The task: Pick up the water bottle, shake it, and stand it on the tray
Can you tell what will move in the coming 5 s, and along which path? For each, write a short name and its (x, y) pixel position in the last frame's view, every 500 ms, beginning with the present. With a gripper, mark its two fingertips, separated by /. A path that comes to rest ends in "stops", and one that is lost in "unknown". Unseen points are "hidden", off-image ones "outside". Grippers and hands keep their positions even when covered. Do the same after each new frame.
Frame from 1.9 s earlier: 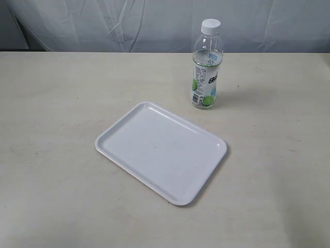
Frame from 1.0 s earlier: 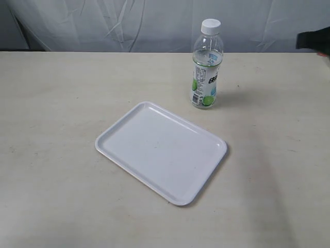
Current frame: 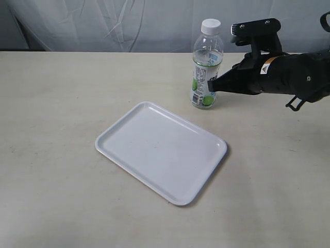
clear water bottle with white cap: (207, 65) (207, 65) (207, 65) (207, 65) (207, 65) (207, 65) (205, 62) (191, 53) (181, 49) (183, 73) (200, 30)
robot's right gripper: (231, 79)/(231, 79) (217, 76)/(243, 70) (206, 76)/(247, 70) (201, 76)/(240, 73) (190, 77)/(227, 71) (186, 64)/(222, 59) (192, 67)/(216, 64) (201, 65)/(227, 63) (145, 54)/(179, 43) (163, 90)/(193, 73) (173, 42)/(209, 22)

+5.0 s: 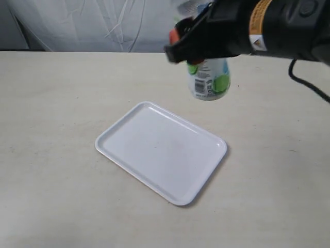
clear water bottle with white cap: (200, 30) (208, 27) (192, 39) (209, 66) (220, 68) (228, 63) (248, 34) (221, 42) (176, 49) (171, 61) (163, 87)
robot's right gripper: (173, 42)/(209, 22) (130, 53)/(169, 28) (201, 42)/(242, 29) (188, 89)/(224, 73) (197, 73)/(236, 57) (203, 24)/(248, 12) (189, 42)/(232, 13) (189, 40)/(230, 22) (150, 59)/(179, 46) (149, 73)/(175, 63) (146, 112)/(167, 94)

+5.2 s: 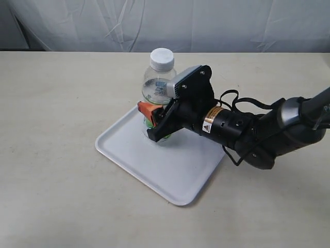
clear water bottle with white cap: (159, 97) (158, 101) (157, 103) stops
robot's right gripper: (142, 108)/(163, 90) (145, 110)/(168, 98) (142, 117)/(176, 101) (142, 135)/(175, 116) (150, 146)/(183, 127) (190, 145)/(197, 141) (230, 156)/(231, 156) (245, 145)/(245, 145) (322, 114)/(322, 114) outside outside

